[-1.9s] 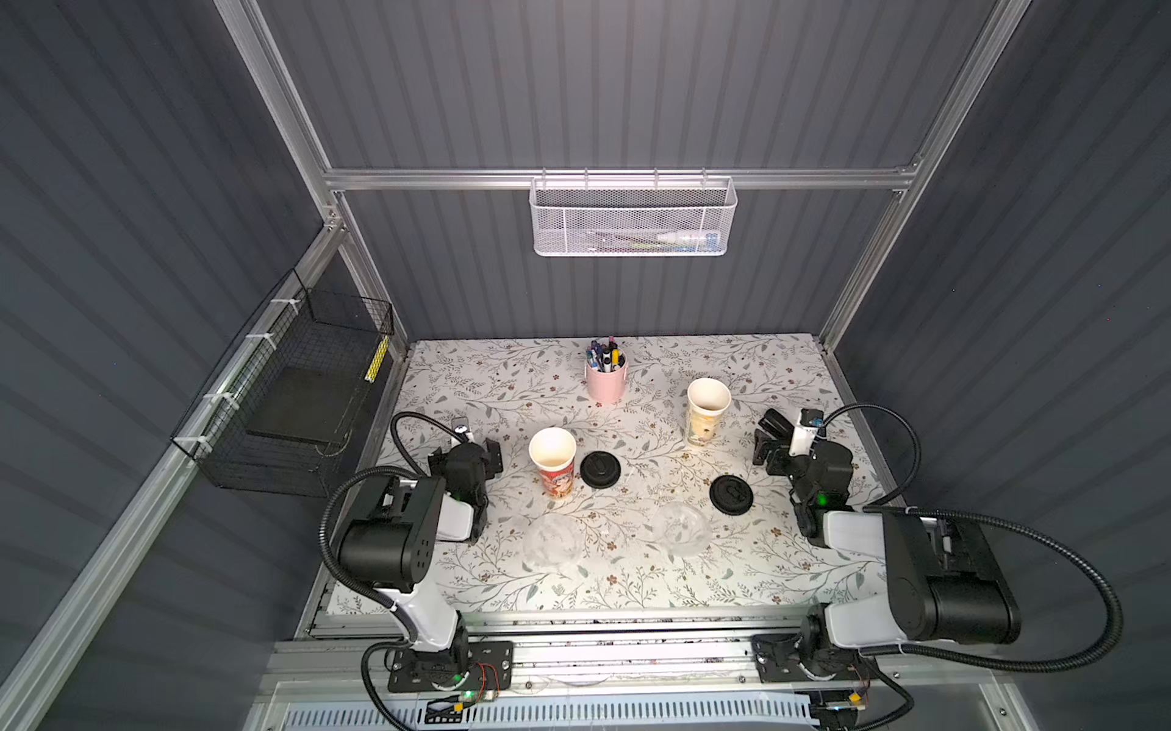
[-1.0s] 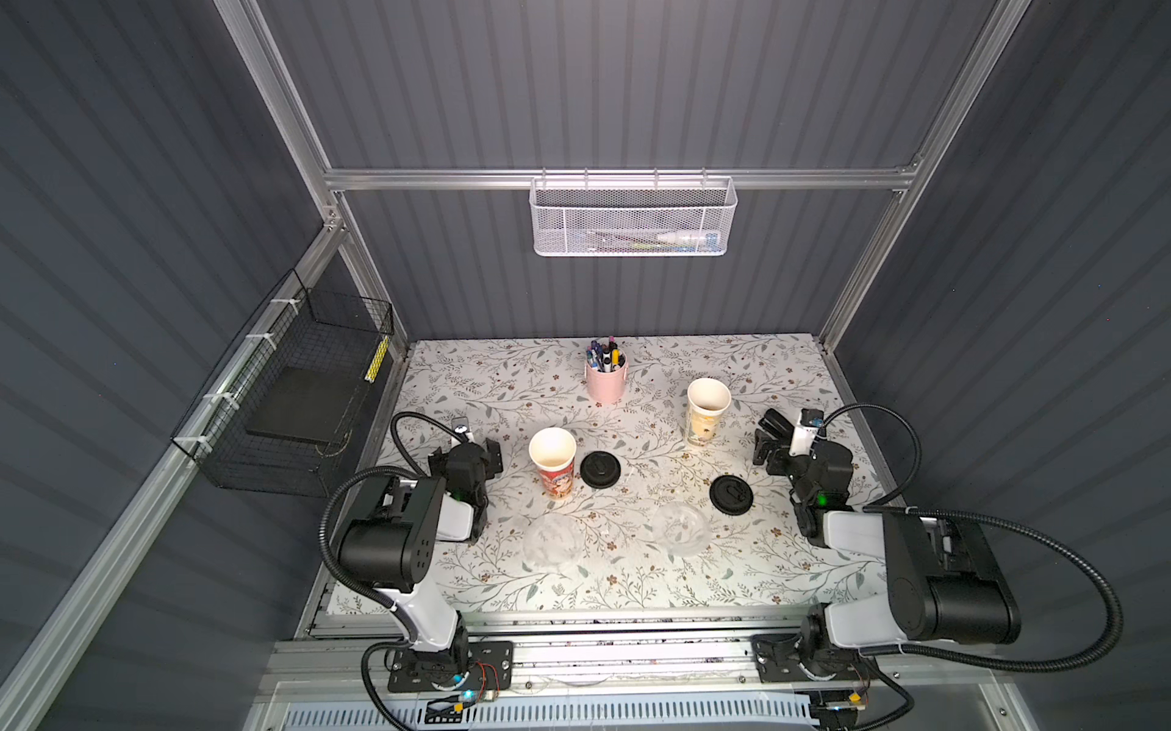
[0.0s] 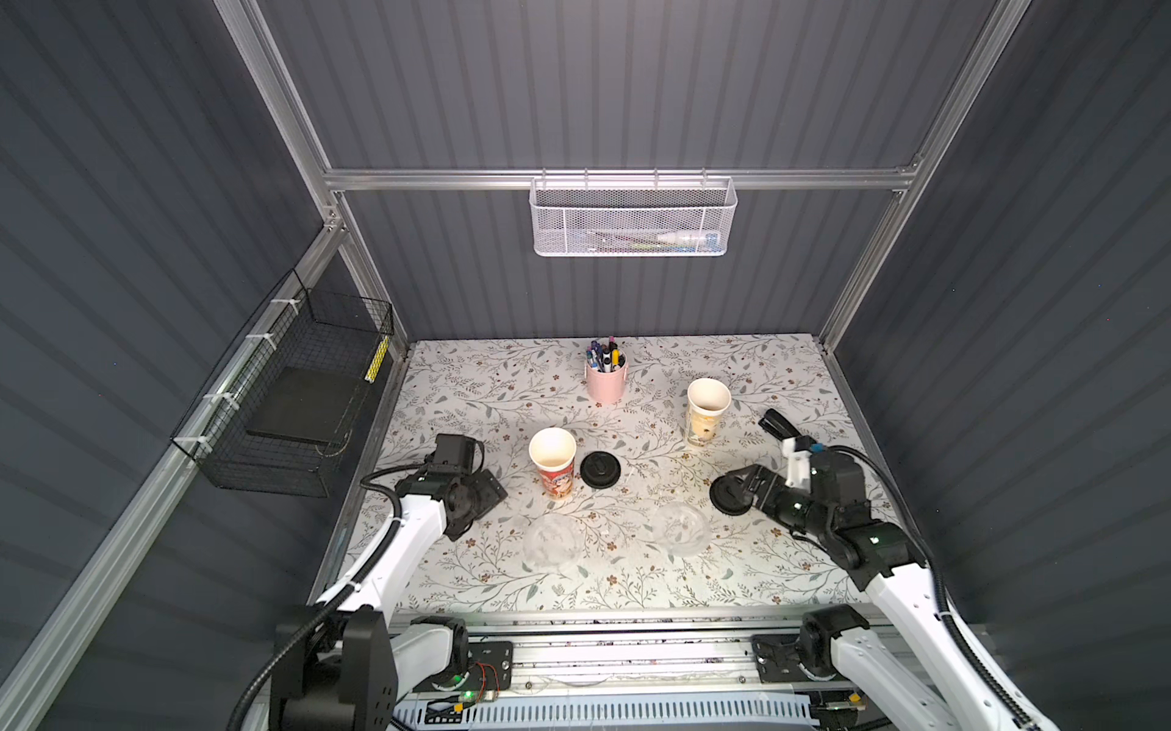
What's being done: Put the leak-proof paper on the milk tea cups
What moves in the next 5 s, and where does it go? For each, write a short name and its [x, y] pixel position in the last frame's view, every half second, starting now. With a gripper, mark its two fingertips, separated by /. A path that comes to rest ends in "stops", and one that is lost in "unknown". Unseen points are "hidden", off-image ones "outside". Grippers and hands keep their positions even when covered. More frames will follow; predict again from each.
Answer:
translucent round leak-proof paper: [553, 537] [553, 537] [553, 537] [553, 537] [553, 537] [564, 545] [607, 527] [590, 477] [561, 446] [546, 446] [549, 444]
robot's left gripper: [467, 520]/[498, 493] [493, 557]/[517, 534] [507, 558]/[527, 537] [512, 556]/[530, 537] [516, 554]/[533, 536] [493, 565]/[517, 541] [471, 516]/[496, 491] [468, 477]/[494, 451] [479, 464]/[492, 427] [507, 475]/[505, 438] [519, 474]/[516, 439]
robot's right gripper: [729, 475]/[757, 492] [622, 516]/[642, 515] [583, 521]/[600, 520] [566, 527]/[579, 524] [560, 533]/[566, 532] [578, 536]/[579, 536] [620, 520]/[620, 520] [635, 448]/[636, 448] [576, 435]/[577, 435] [564, 432]/[564, 432] [572, 437]/[572, 437]

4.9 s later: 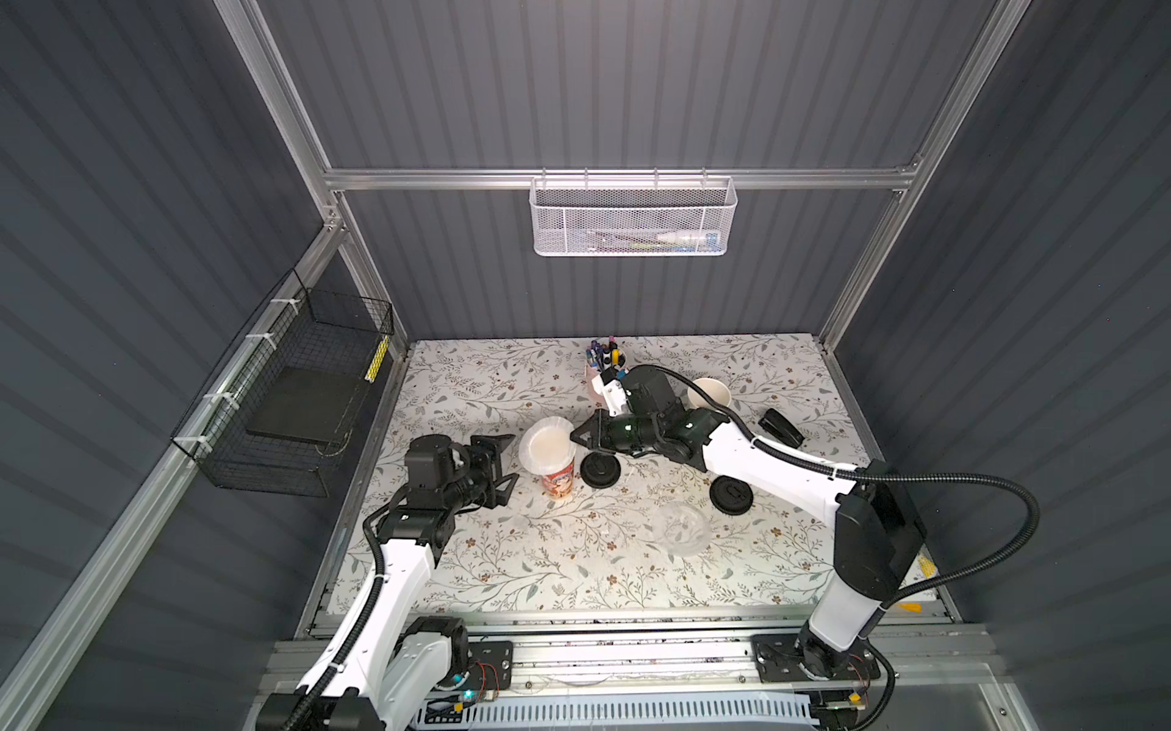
robot's left gripper: [516, 472]/[513, 437] [523, 479]/[523, 446] [522, 479]/[523, 445] [507, 467]/[515, 433] [486, 484]/[500, 451] [479, 490]/[495, 457] stops
robot's right gripper: [570, 436]/[571, 436] [578, 437]/[578, 438] [574, 441]/[582, 442] [577, 432]/[598, 432] [630, 486]/[655, 475] [604, 471]/[624, 452] [590, 471]/[609, 451] [586, 472]/[605, 451] [585, 474]/[607, 449] [585, 471]/[605, 449] [604, 476]/[622, 454]

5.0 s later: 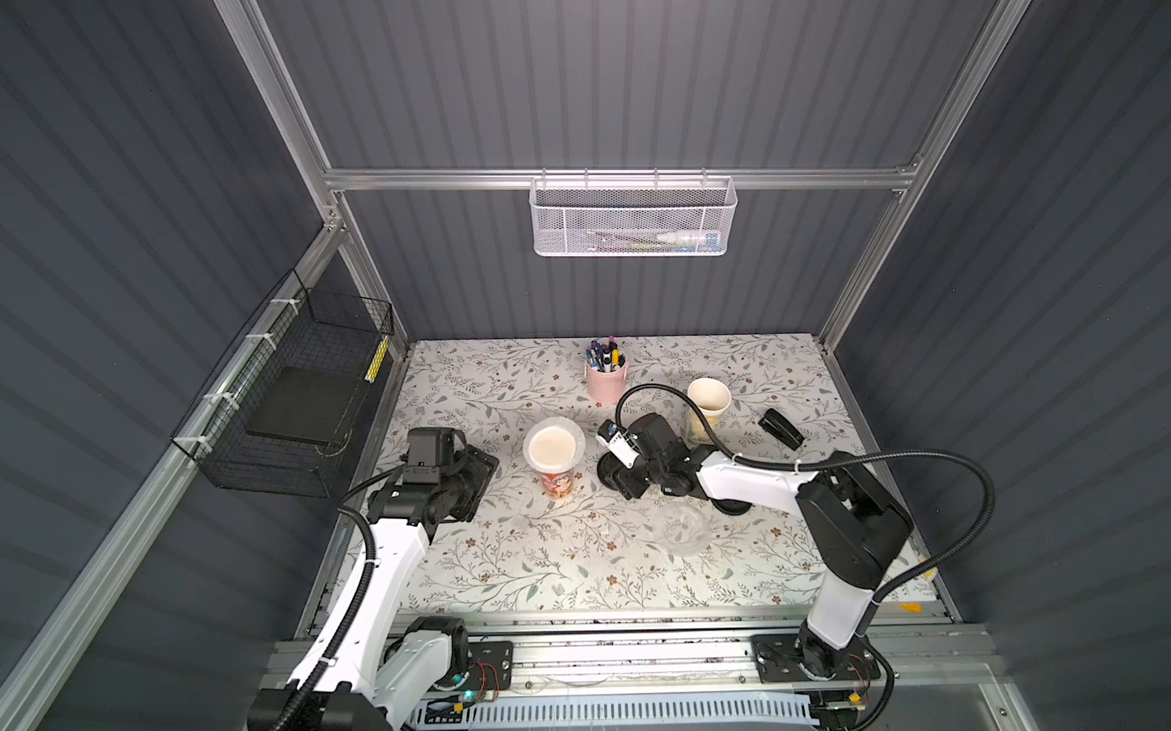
black plastic cup lid: [615, 470] [592, 455] [568, 440] [553, 442] stops
robot's left gripper: [480, 493]/[496, 460] [479, 495]/[495, 462] [479, 493]/[495, 460] [478, 494]/[495, 462] [478, 495]/[497, 463] [486, 486]/[507, 454] [508, 461]/[526, 433] [524, 463]/[540, 436] [528, 468]/[542, 443] stops
robot's right gripper: [604, 476]/[622, 454] [619, 455]/[638, 431] [565, 449]/[582, 420] [541, 452]/[554, 422] [541, 460]/[554, 429] [539, 461]/[554, 427] [540, 460]/[556, 424] [539, 459]/[555, 425] [542, 462]/[559, 428] [543, 461]/[565, 423] [553, 417]/[580, 392]

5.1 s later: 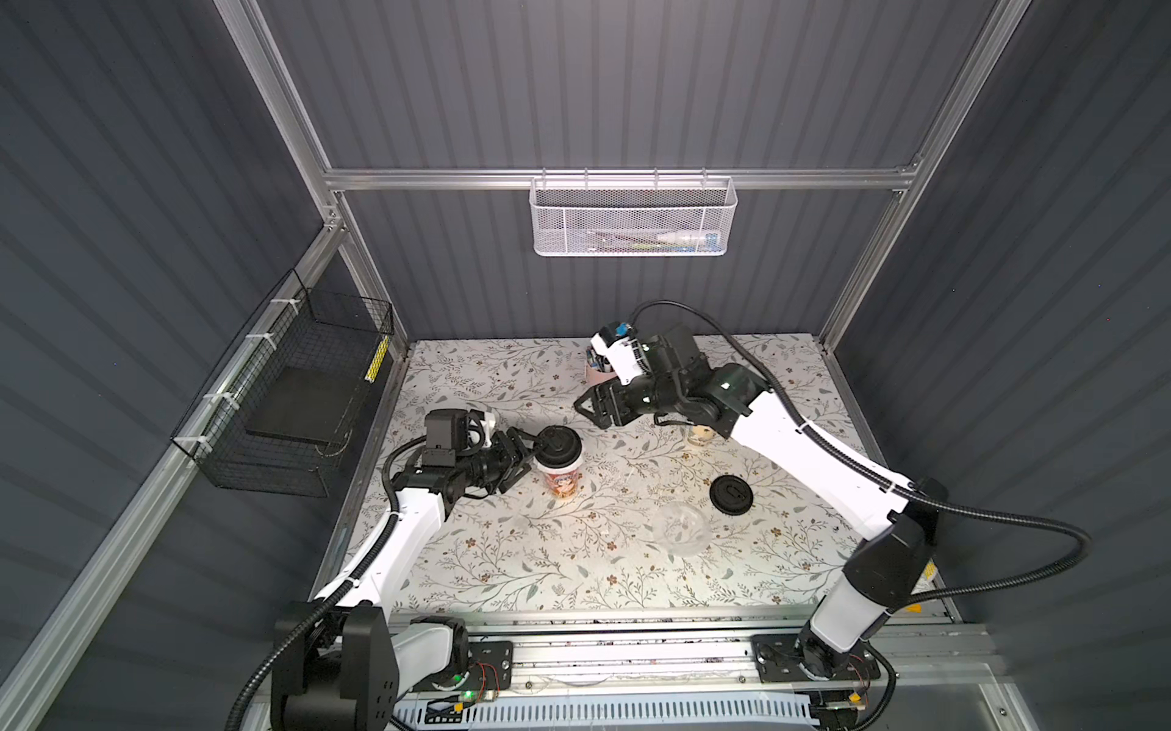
robot's right gripper: [575, 407]/[603, 393] [588, 448]/[607, 451] [576, 448]/[593, 453] [576, 450]/[588, 454] [576, 451]/[586, 454] [572, 451]/[590, 455] [563, 465]/[580, 470] [561, 462]/[576, 469] [563, 459]/[579, 466] [578, 435]/[592, 441] [568, 412]/[581, 418]

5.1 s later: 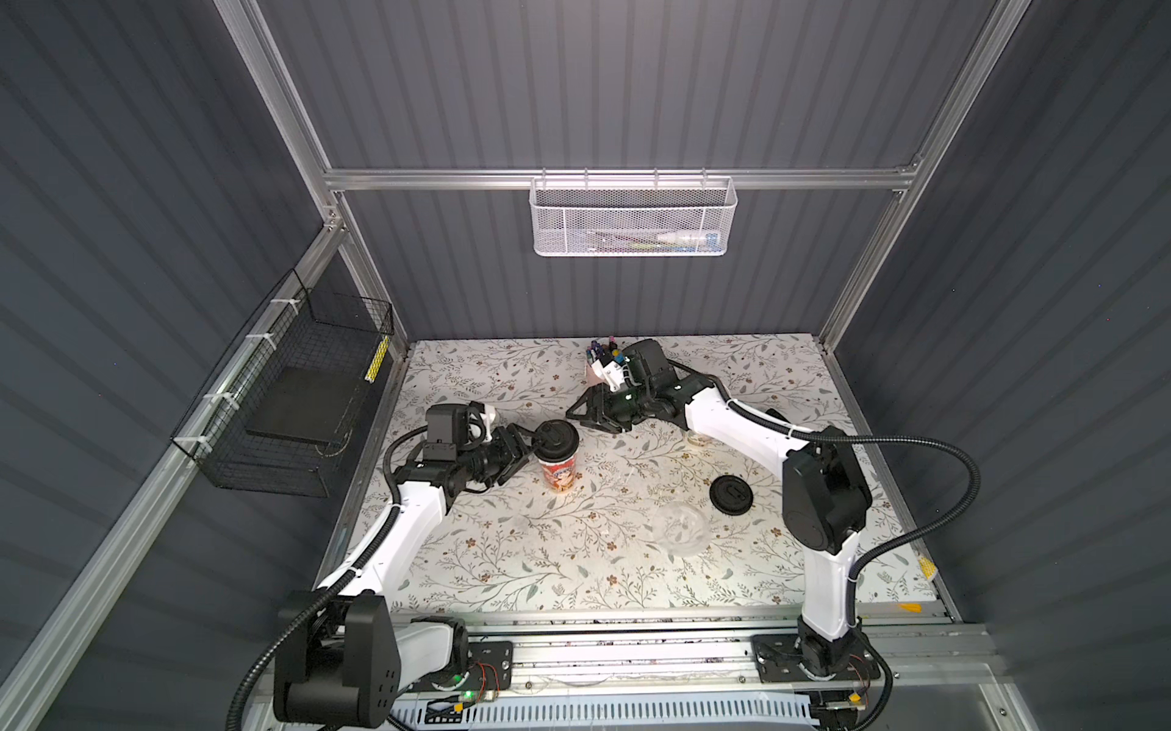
robot's left gripper: [529, 463]/[545, 445] [529, 463]/[545, 445] [529, 464]/[545, 446] [530, 464]/[545, 446] [530, 463]/[545, 445] [530, 463]/[545, 445] [523, 459]/[542, 438] [502, 447]/[520, 428] [517, 464]/[532, 444] stops
robot's right gripper: [566, 414]/[578, 420] [559, 420]/[571, 427] [557, 422]/[569, 426] [557, 421]/[570, 424] [574, 401]/[597, 407] [556, 439]/[578, 446] stops

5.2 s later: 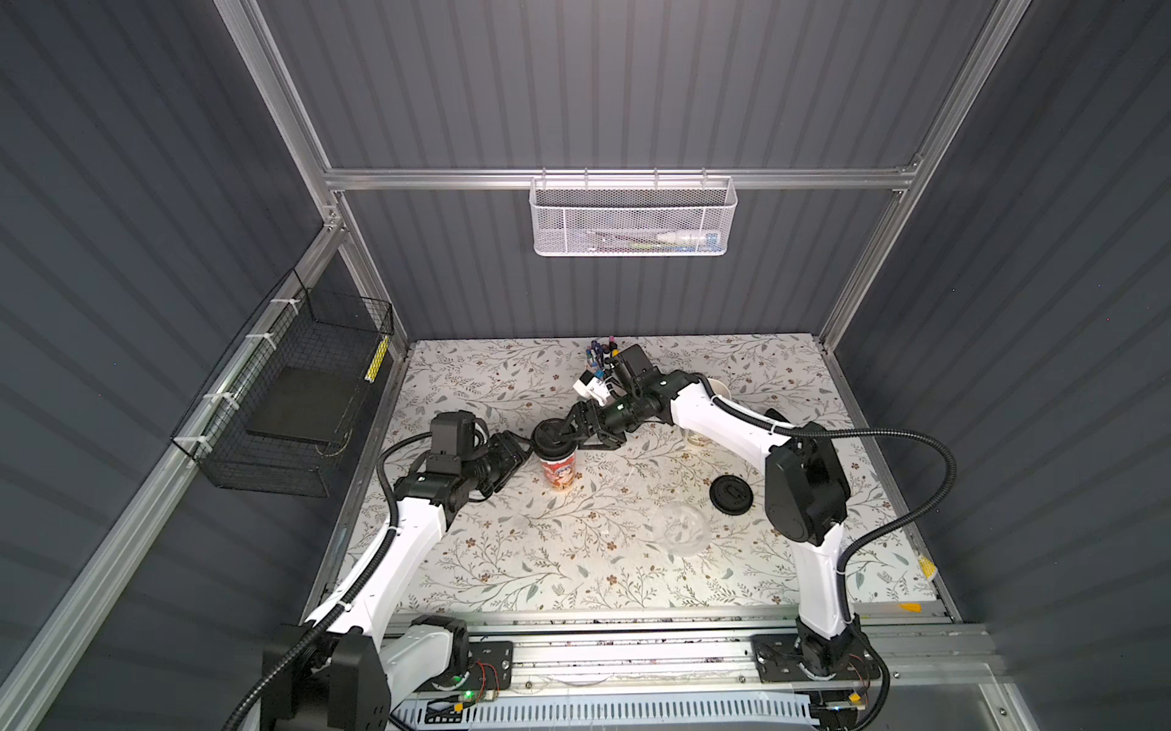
robot's left gripper: [516, 463]/[532, 445] [511, 464]/[530, 443] [529, 459]/[546, 437] [532, 458]/[547, 438] [532, 457]/[547, 438] [531, 457]/[546, 437] [532, 457]/[546, 436] [527, 457]/[549, 429] [517, 415]/[543, 389] [628, 453]/[662, 448] [648, 502]/[675, 503]
robot's right gripper: [557, 440]/[576, 446] [557, 439]/[576, 446] [557, 437]/[577, 445] [567, 435]/[589, 444] [551, 455]/[574, 463] [549, 456]/[571, 466] [548, 454]/[571, 464] [569, 430]/[590, 437] [650, 438]/[673, 447] [708, 504]/[733, 519] [704, 530]/[719, 546]

